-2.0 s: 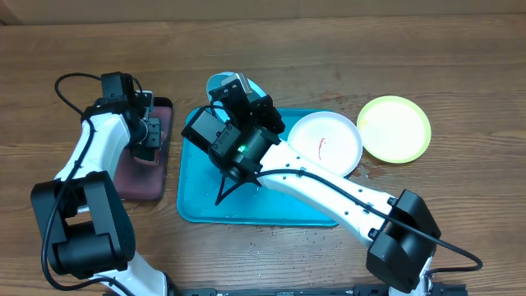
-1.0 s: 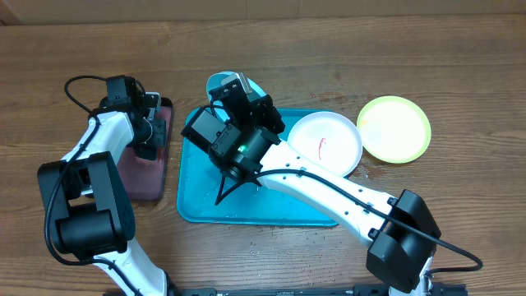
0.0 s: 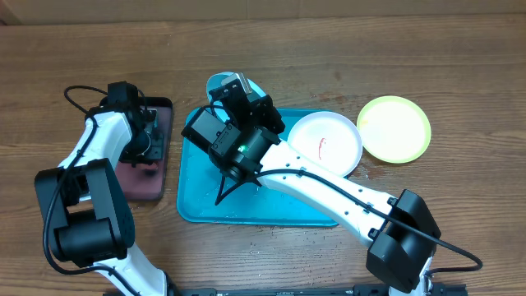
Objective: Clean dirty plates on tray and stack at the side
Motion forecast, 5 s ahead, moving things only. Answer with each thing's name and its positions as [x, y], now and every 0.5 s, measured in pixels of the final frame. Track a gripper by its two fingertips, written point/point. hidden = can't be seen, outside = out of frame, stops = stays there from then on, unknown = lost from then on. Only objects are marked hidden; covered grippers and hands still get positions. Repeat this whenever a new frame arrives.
light blue plate: [238, 100] [254, 96] [270, 91] [356, 90] [393, 116] [394, 129] stops
white plate: [325, 146] [325, 146] [325, 146] [325, 146] [323, 147] [320, 148] [316, 144] [308, 132] [293, 130] [266, 140] [250, 146]
robot's left gripper: [150, 158]/[151, 158] [131, 139]/[153, 138] [137, 141]/[158, 140] [136, 141]/[158, 140] [137, 141]/[158, 140] [137, 141]/[158, 140] [136, 141]/[158, 140] [136, 141]/[158, 140] [136, 141]/[159, 140] [140, 148]/[159, 145] [141, 149]/[157, 146]
robot's right gripper: [272, 101]/[272, 101] [272, 102]/[272, 102] [319, 95]/[319, 95] [408, 110]/[408, 110] [418, 147]/[418, 147] [395, 136]/[410, 149] [352, 144]/[368, 149] [353, 155]/[354, 155] [310, 137]/[310, 137] [287, 144]/[287, 144] [288, 149]/[288, 149]

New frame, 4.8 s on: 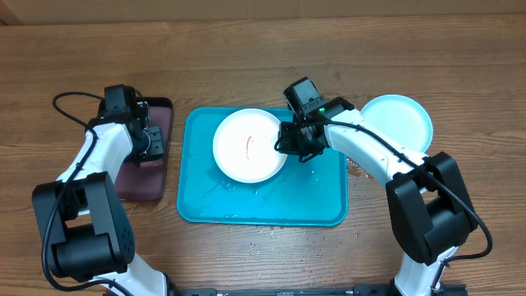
white plate: [250, 146] [250, 146] [250, 147] [251, 147] [250, 146] [247, 148] [241, 157] [239, 161] stops
green and pink sponge: [150, 150] [146, 142] [142, 134] [137, 126] [137, 114] [141, 111] [147, 119] [168, 131] [227, 140] [227, 148] [235, 157]
robot's left gripper: [140, 151]/[159, 147] [147, 146]/[151, 145] [147, 139]/[147, 139] [137, 126]/[137, 125] [136, 115]/[137, 115] [140, 110]/[140, 110] [149, 120]/[149, 120] [162, 129]/[162, 129] [234, 141]/[234, 141] [230, 157]/[230, 157] [244, 154]/[244, 154]
robot's right gripper: [288, 148]/[288, 148] [288, 149]/[288, 149] [288, 149]/[288, 149] [289, 150]/[289, 150] [288, 149]/[288, 149] [286, 150]/[286, 150] [278, 166]/[278, 166] stops

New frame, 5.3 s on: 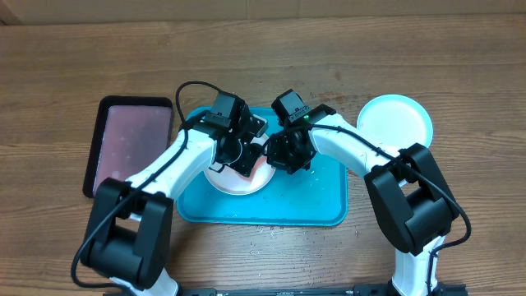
white plate: [238, 160] [238, 160] [238, 160] [248, 150] [257, 140] [259, 125] [258, 109] stops
green and pink sponge: [251, 163] [248, 158] [246, 154] [210, 141] [175, 129] [158, 134] [146, 144] [145, 144] [148, 144] [146, 147] [147, 148]
robot's left gripper: [250, 161]/[250, 161] [223, 153]/[223, 153] [245, 153]/[245, 153] [215, 152]/[215, 152] [174, 125]/[174, 125] [146, 132]/[146, 133] [136, 133]/[150, 134] [138, 136]/[158, 137] [152, 135]/[153, 135] [141, 147]/[163, 148] [152, 153]/[153, 153]
robot's right gripper: [276, 166]/[276, 166] [276, 166]/[276, 166] [276, 166]/[276, 166] [278, 168]/[278, 168] [295, 141]/[295, 141] [294, 121]/[294, 121] [293, 112]/[293, 112] stops

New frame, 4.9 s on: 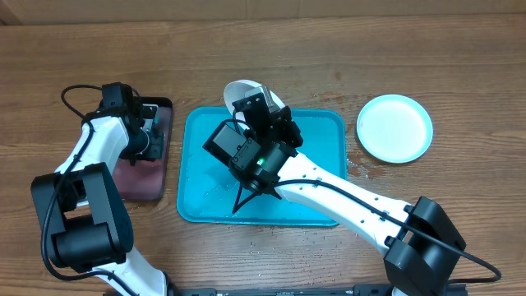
white plate: [256, 107] [259, 105] [287, 98] [347, 96] [385, 121] [394, 128] stops
robot's left gripper: [153, 151]/[153, 151] [127, 139]/[164, 140] [137, 146]/[174, 142] [138, 147]/[175, 143] [138, 147]/[175, 143] [139, 151]/[175, 145] [136, 163]/[174, 155] [131, 158]/[175, 159] [128, 165]/[175, 166] stops
robot's right gripper: [291, 112]/[291, 112] [292, 110]/[292, 110] [320, 108]/[320, 108] [400, 120]/[400, 120] [421, 148]/[423, 151] [373, 123]/[396, 139] [337, 135]/[374, 140] [368, 129]/[413, 131] [376, 153]/[422, 156] [371, 153]/[416, 157] [382, 156]/[429, 159]

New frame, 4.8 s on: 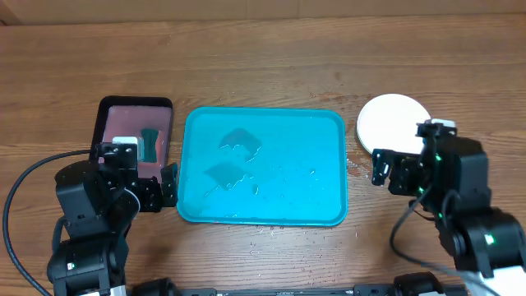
robot's left gripper: [129, 165]/[175, 166] [129, 165]/[175, 166] [130, 165]/[175, 166] [130, 165]/[175, 166] [130, 165]/[175, 166] [130, 165]/[175, 166] [131, 169]/[177, 170] [150, 165]/[195, 173] [142, 175]/[182, 171] stops
robot's right gripper: [375, 153]/[421, 157] [395, 158]/[445, 159] [400, 151]/[449, 149] [384, 162]/[428, 161] [379, 166]/[422, 163] stops

